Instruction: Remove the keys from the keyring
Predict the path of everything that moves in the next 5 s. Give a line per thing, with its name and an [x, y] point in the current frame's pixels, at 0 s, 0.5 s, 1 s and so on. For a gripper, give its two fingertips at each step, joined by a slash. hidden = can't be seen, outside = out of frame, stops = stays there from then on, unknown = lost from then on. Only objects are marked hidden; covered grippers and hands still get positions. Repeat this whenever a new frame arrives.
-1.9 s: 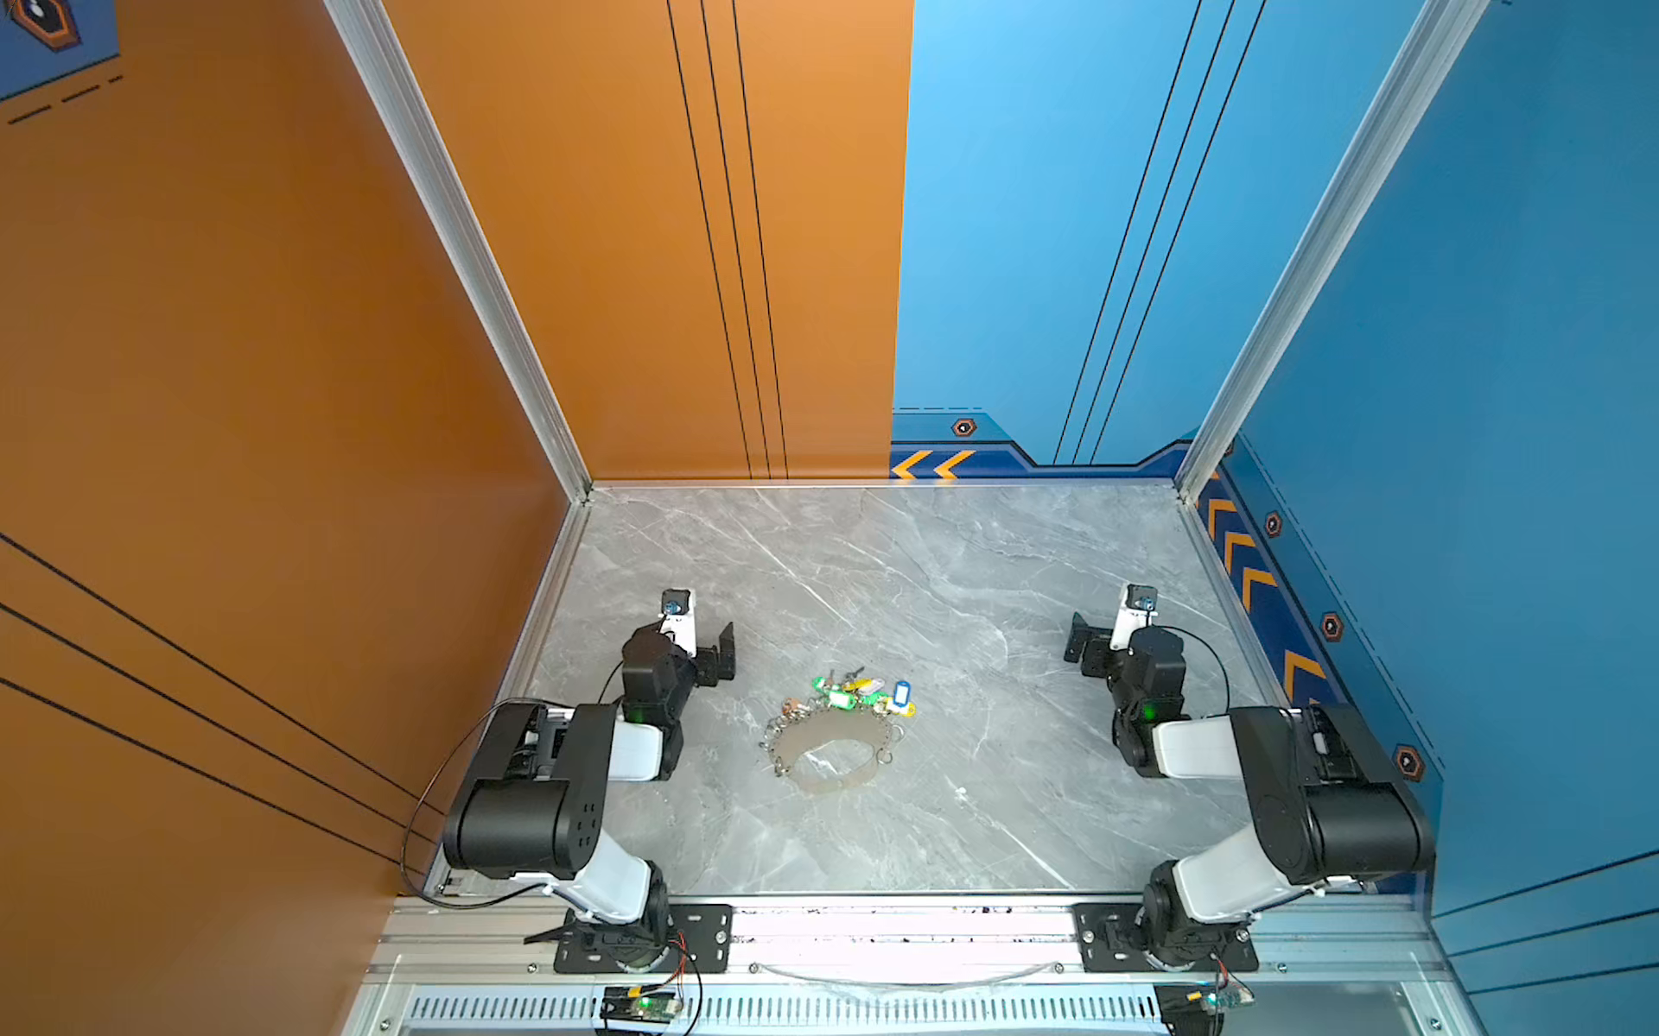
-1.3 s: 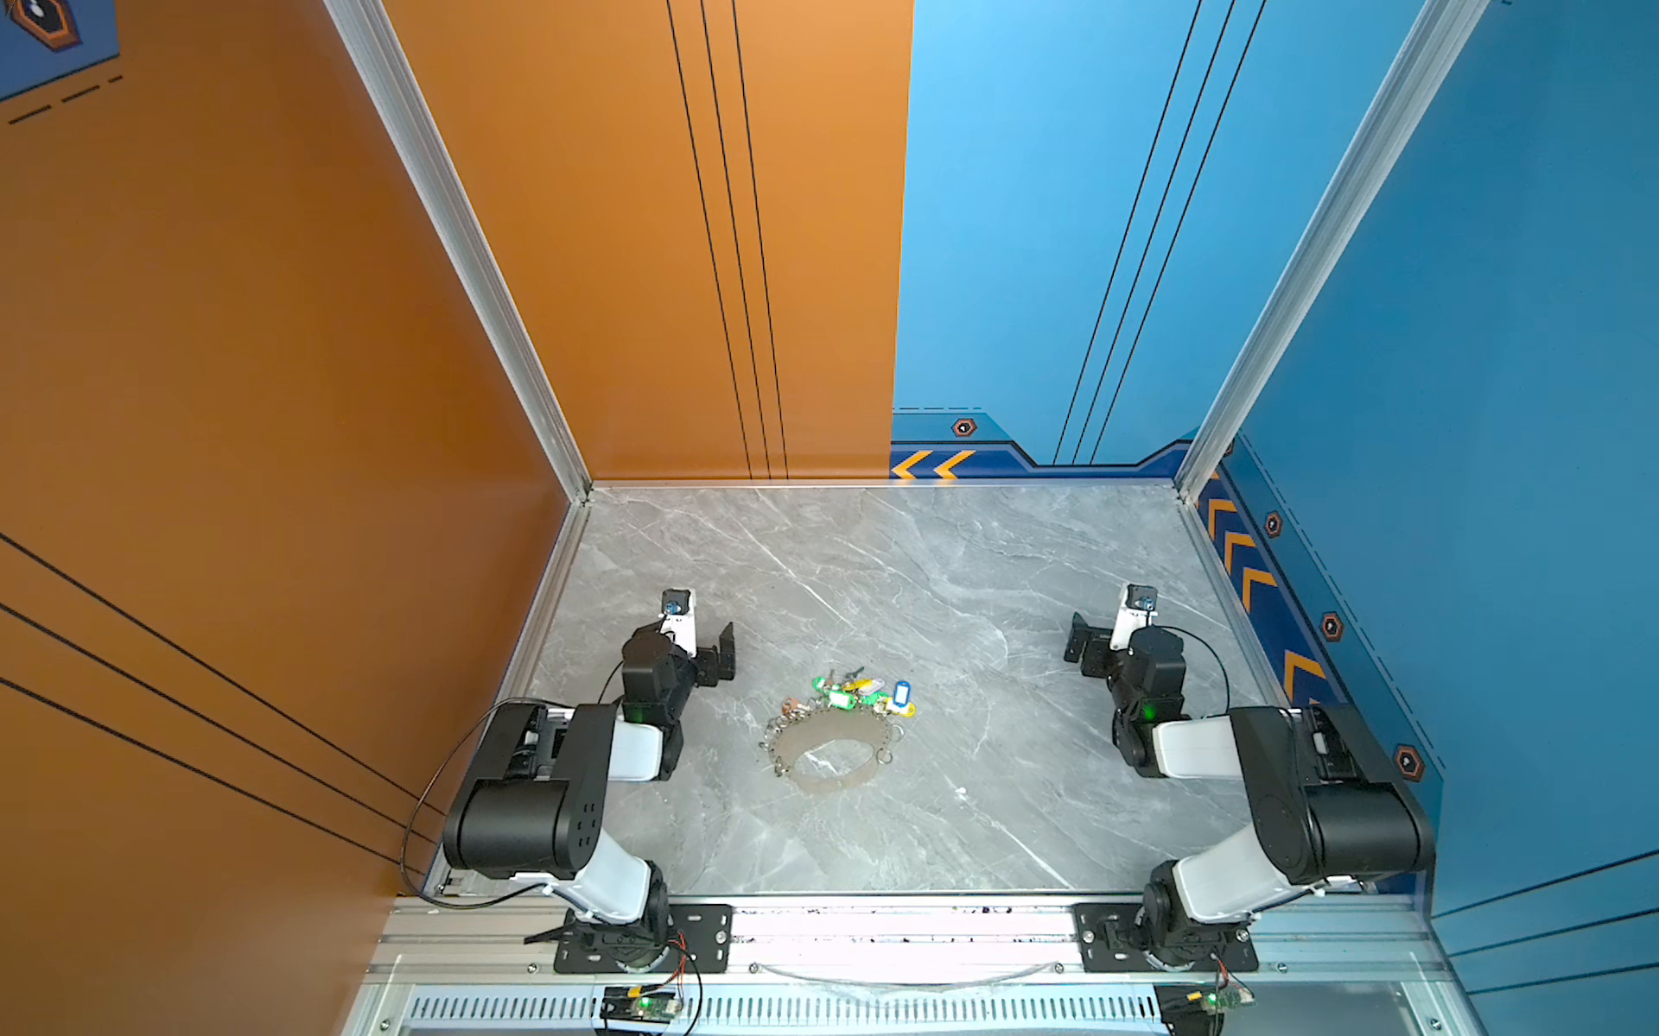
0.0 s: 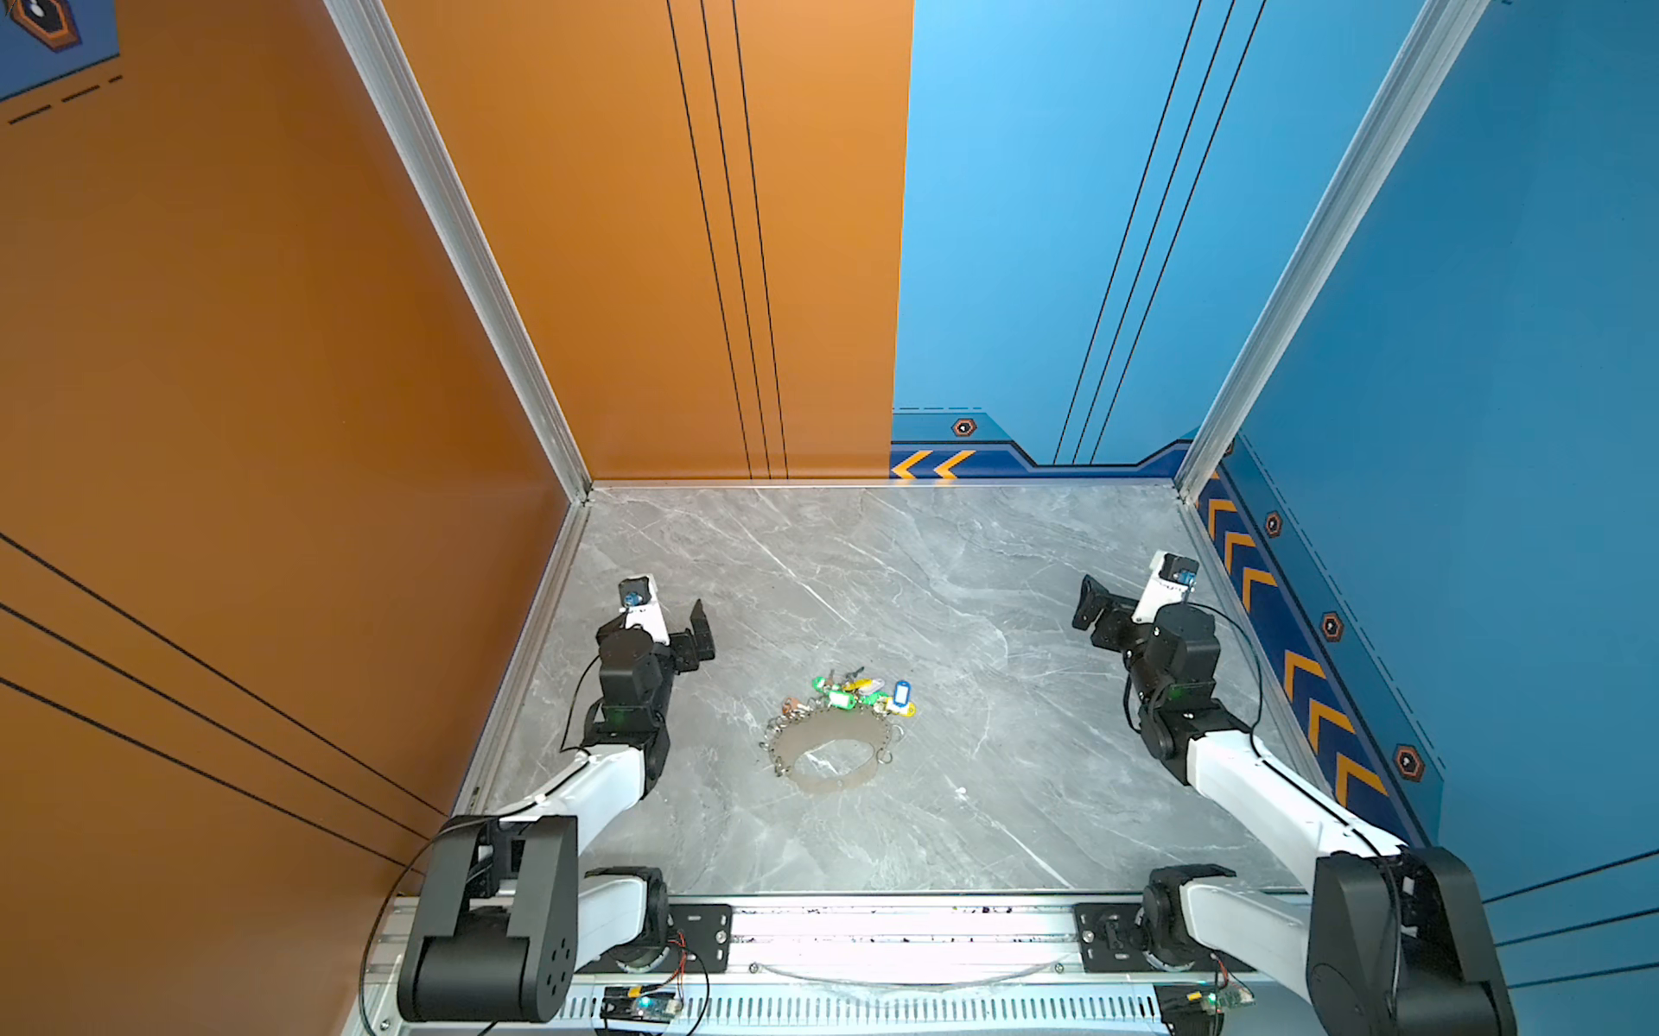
robot's left gripper: [633, 612]/[697, 604] [699, 625]/[758, 621] [798, 669]/[841, 685] [868, 706]/[888, 722] [885, 717]/[898, 729] [883, 708]/[896, 720] [884, 710]/[891, 718] [885, 705]/[889, 710] stops
robot's right gripper: [1086, 581]/[1150, 596] [968, 640]/[1008, 642] [922, 699]/[949, 697] [943, 676]/[970, 678] [961, 673]/[986, 679] [960, 676]/[984, 682] [959, 676]/[983, 682] [957, 675]/[980, 682] [956, 676]/[979, 683] [953, 678]/[976, 685] [934, 677]/[957, 682]

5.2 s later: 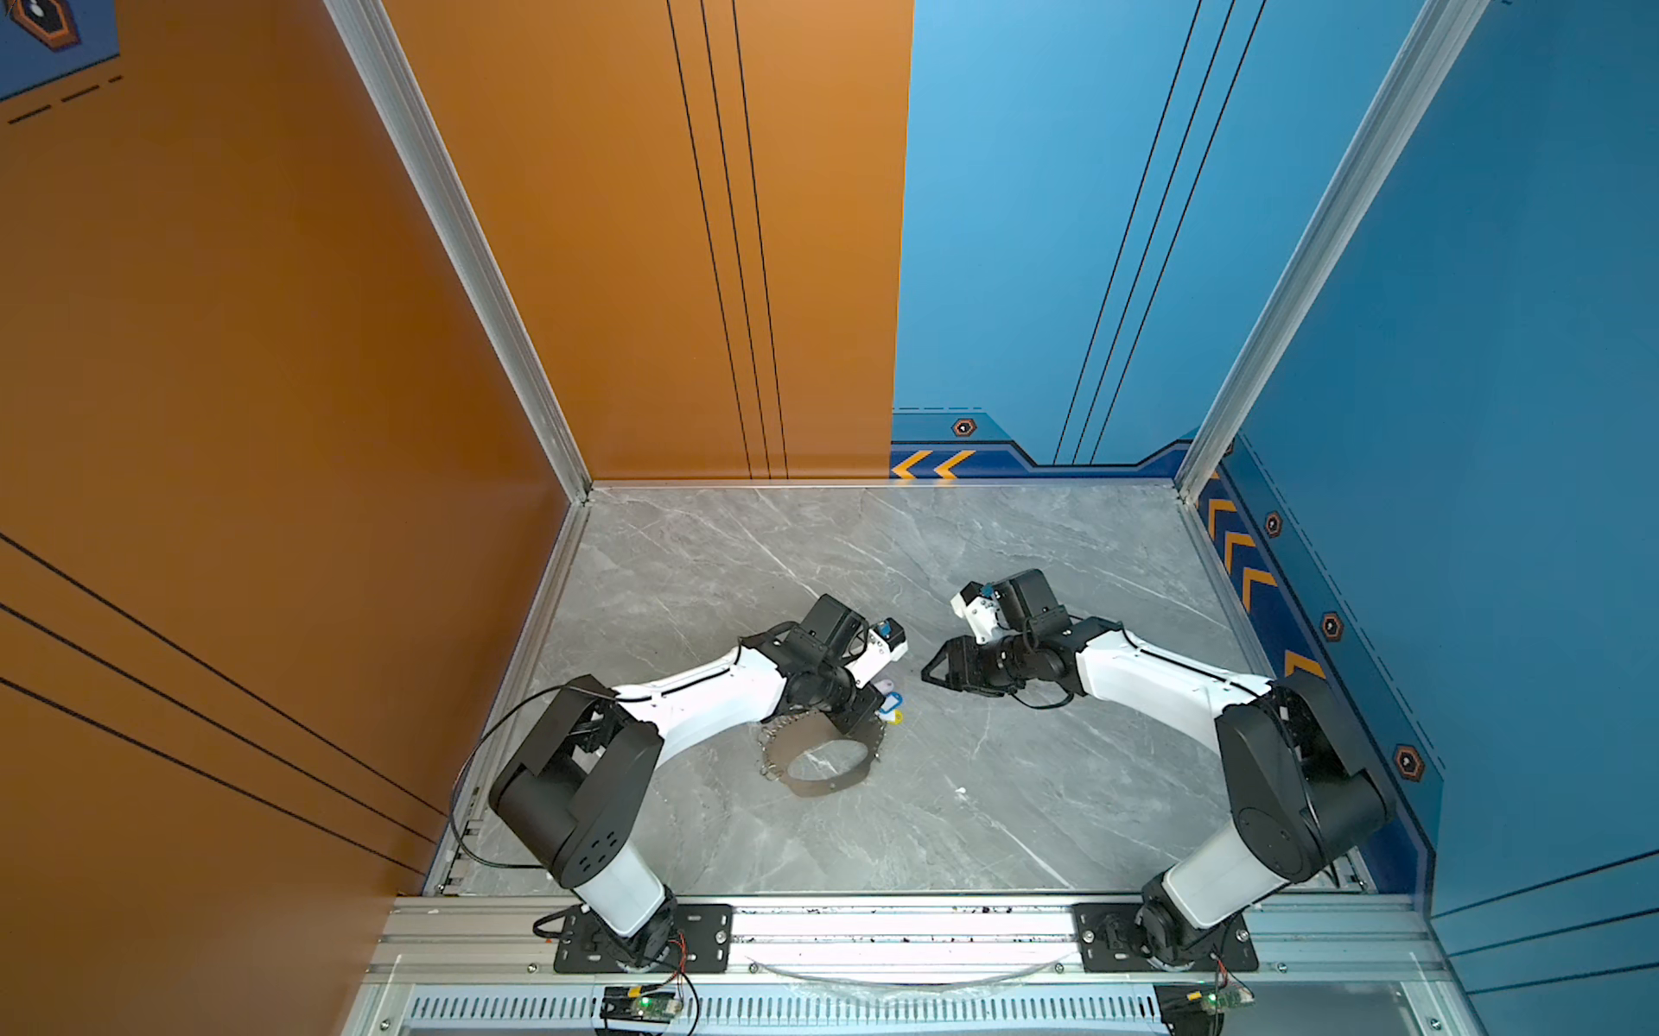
large metal keyring with tagged keys: [827, 743] [806, 756] [801, 759] [793, 764] [791, 765] [791, 767] [792, 765] [793, 761] stops
robot's left gripper: [874, 706]/[874, 706] [857, 723]/[857, 724] [852, 725]/[852, 725] [842, 722]/[842, 722] [840, 722]/[841, 723] [838, 725]/[839, 726] [810, 710]/[835, 721] [777, 705]/[805, 710] stops
robot's right gripper: [923, 677]/[946, 681] [892, 714]/[916, 716] [860, 702]/[888, 702] [852, 710]/[882, 704] [872, 709]/[897, 699] [855, 706]/[877, 697] [838, 719]/[861, 709] [840, 716]/[858, 708] [840, 714]/[844, 713] [842, 699]/[843, 698] [841, 690]/[842, 689]

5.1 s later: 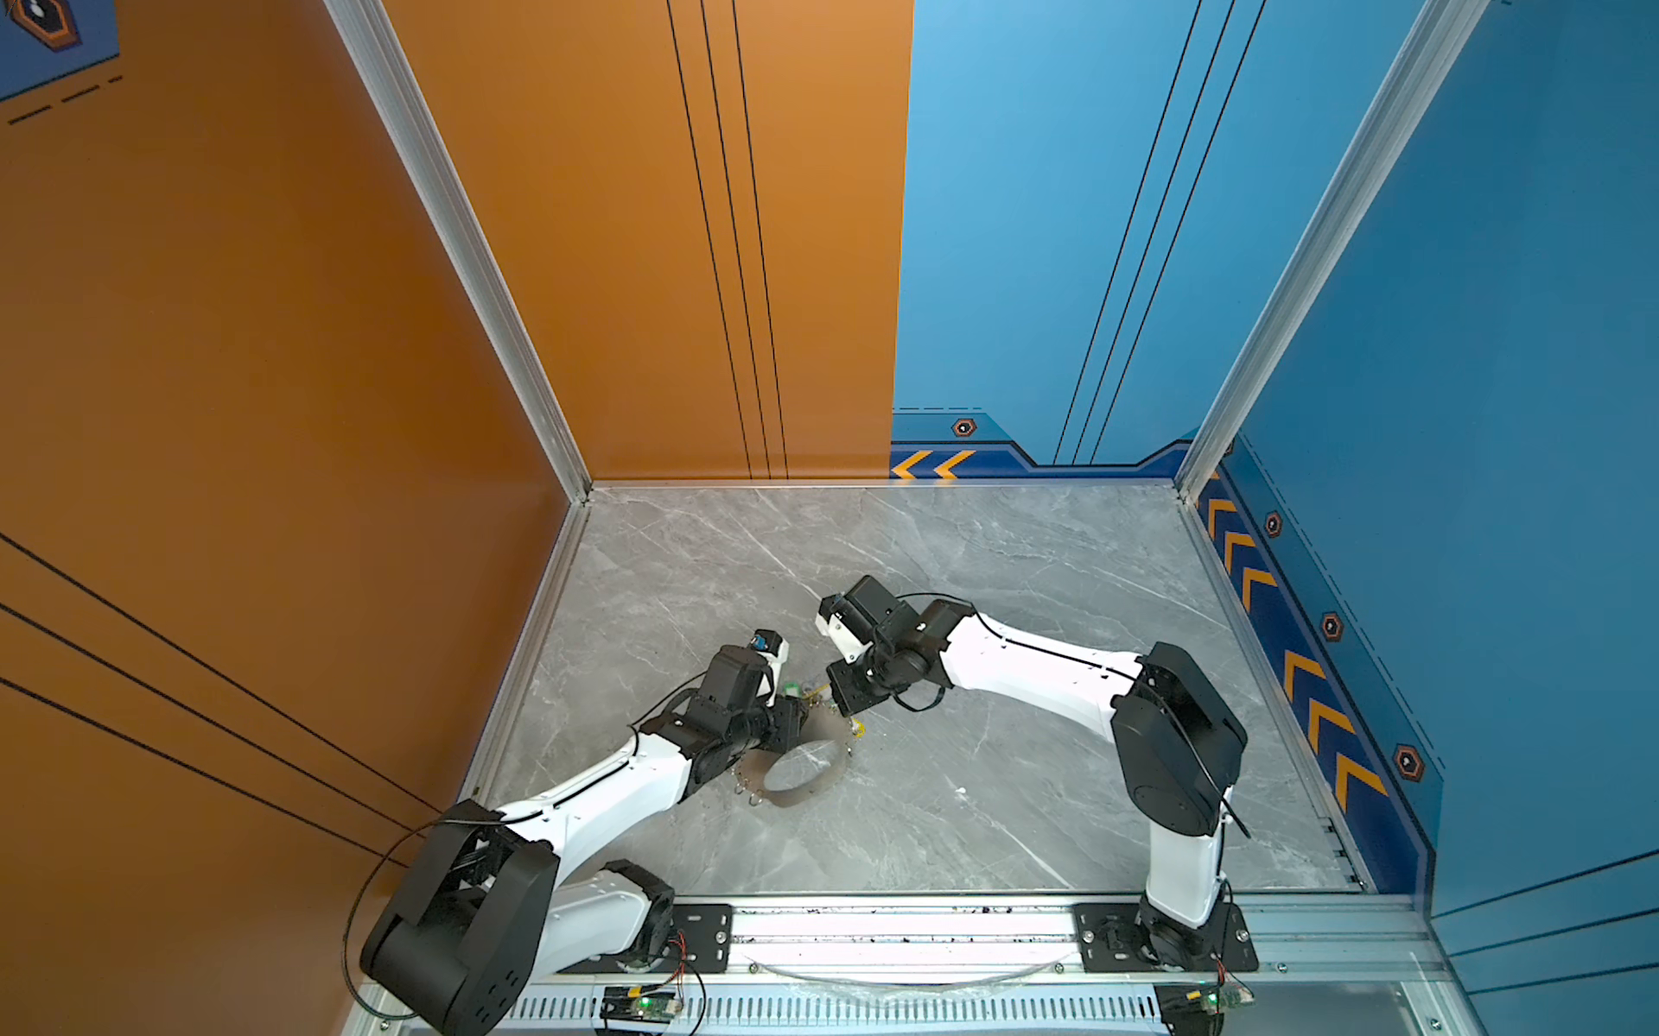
robot's left gripper: [778, 707]/[806, 713] [762, 705]/[791, 707] [775, 710]/[803, 712] [776, 711]/[804, 715] [775, 703]/[803, 706] [775, 703]/[803, 706] [774, 704]/[801, 707] [773, 706]/[801, 709] [773, 706]/[801, 709] [800, 714]/[823, 719] [825, 717]/[840, 723]
robot's right gripper: [836, 698]/[838, 698] [830, 773]/[846, 762] [852, 740]/[871, 731] [828, 764]/[844, 752] [836, 753]/[853, 741] [850, 759]/[867, 742] [842, 756]/[858, 737] [855, 749]/[859, 744] [865, 730]/[868, 727] stops

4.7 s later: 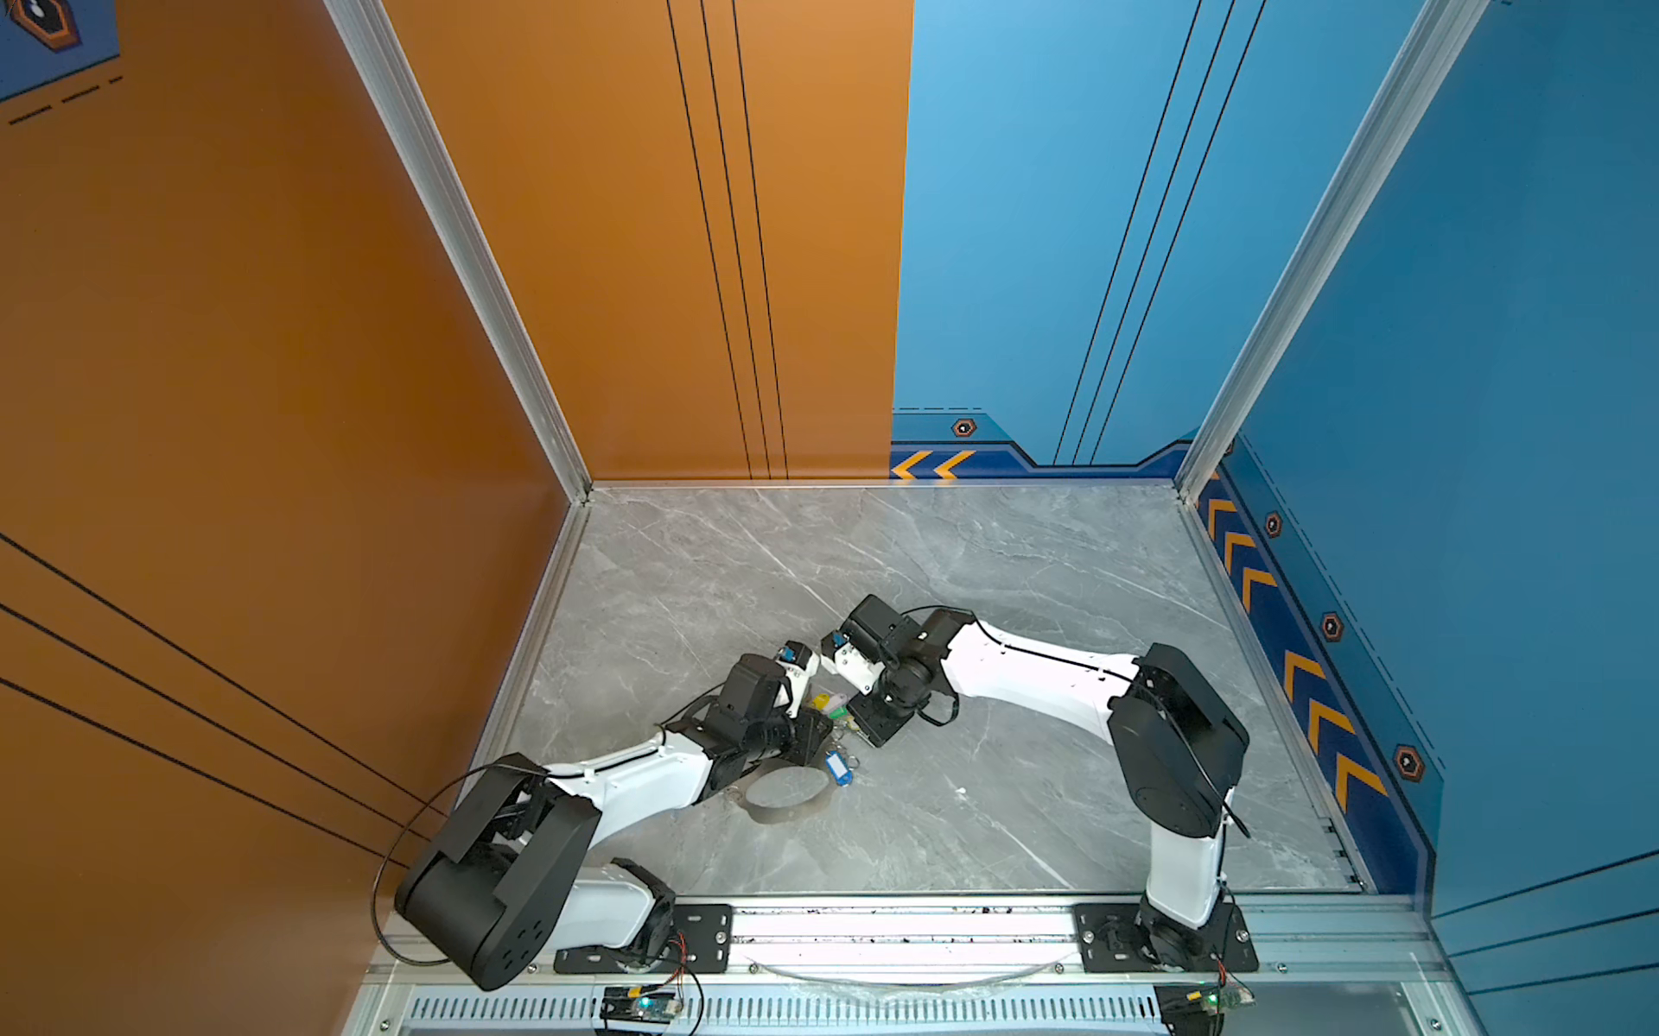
large metal keyring with tagged keys: [791, 767] [801, 759] [812, 762] [819, 763] [819, 761] [819, 758] [819, 754] [819, 754] [820, 751] stops
robot's left gripper: [815, 721]/[831, 726] [825, 720]/[841, 726] [843, 728]/[856, 736] [841, 711]/[854, 722] [850, 723]/[855, 728] [842, 718]/[852, 726] [829, 703]/[840, 711] [838, 709]/[847, 716] [847, 709]/[850, 711] [845, 699]/[846, 699] [836, 688]/[836, 689]
robot's right gripper: [866, 727]/[866, 726] [867, 725]/[868, 724] [871, 718]/[872, 717] [869, 714]/[870, 713] [869, 714]/[870, 714] [867, 711]/[868, 711] [865, 711]/[866, 710] [865, 711]/[866, 710] [868, 707]/[870, 707] [874, 696]/[876, 695] [878, 681]/[879, 680]

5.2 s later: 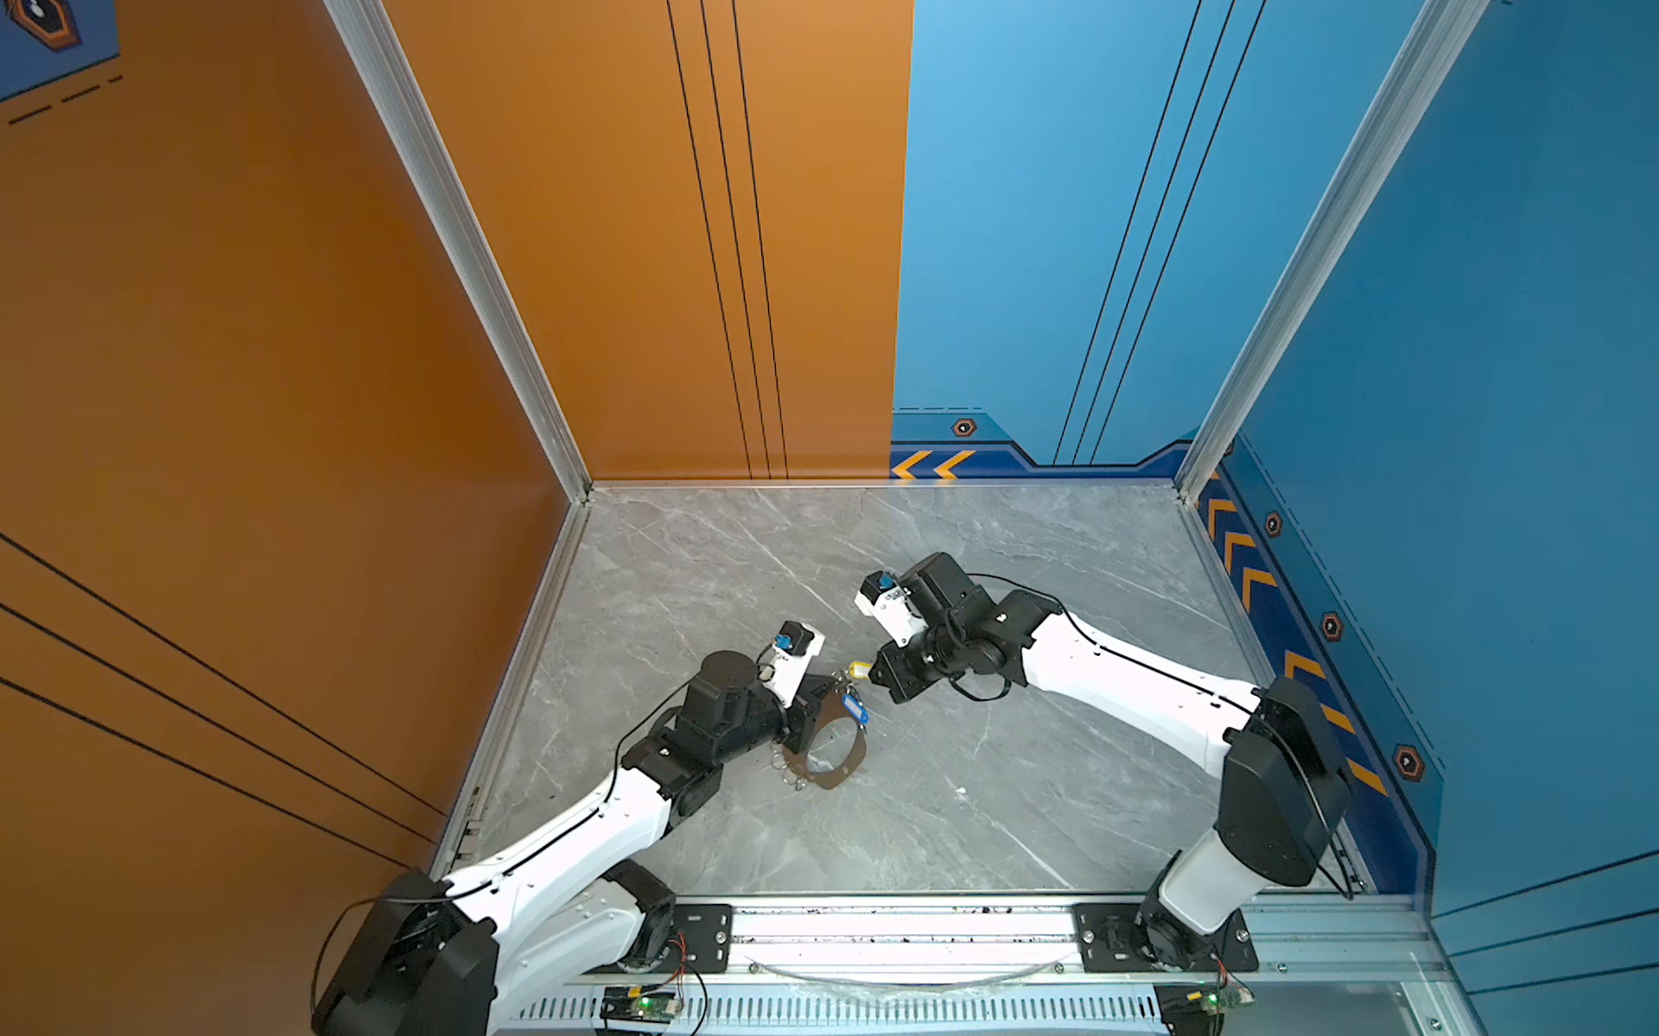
large metal keyring with tagged keys: [827, 730] [833, 718] [842, 708] stops

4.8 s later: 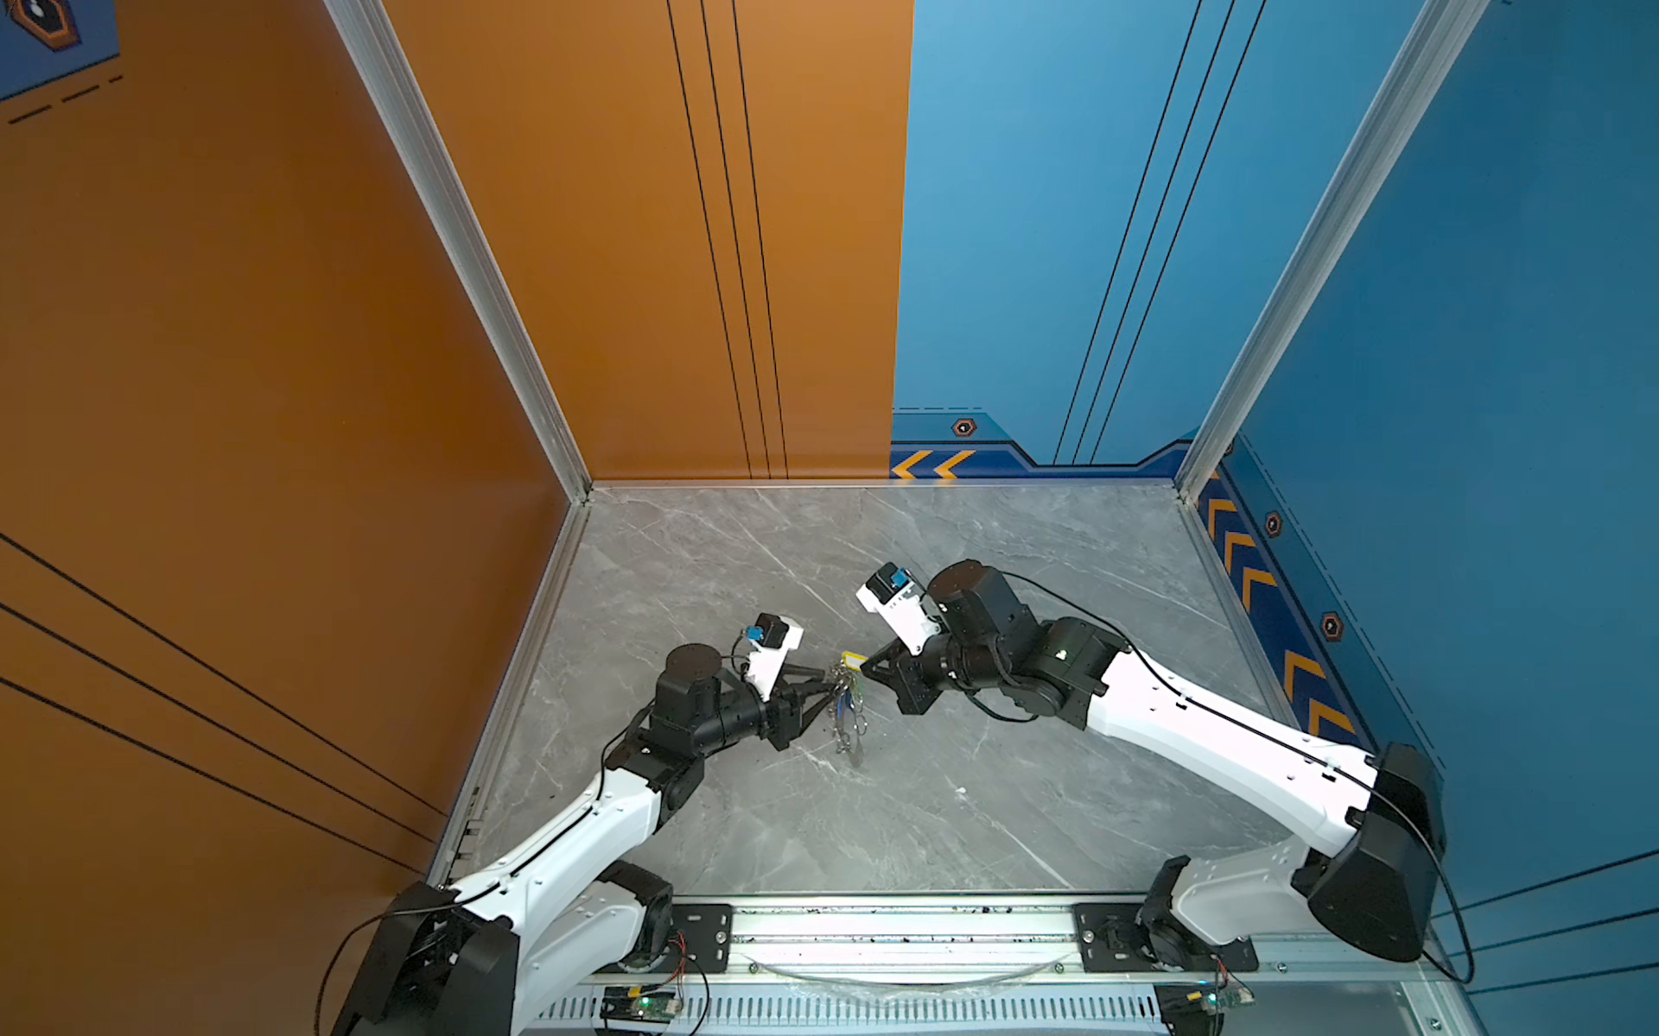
large metal keyring with tagged keys: [848, 710] [858, 707] [855, 707] [853, 707] [850, 707] [853, 707] [849, 713] [850, 717] [879, 697] [858, 710] [850, 715]

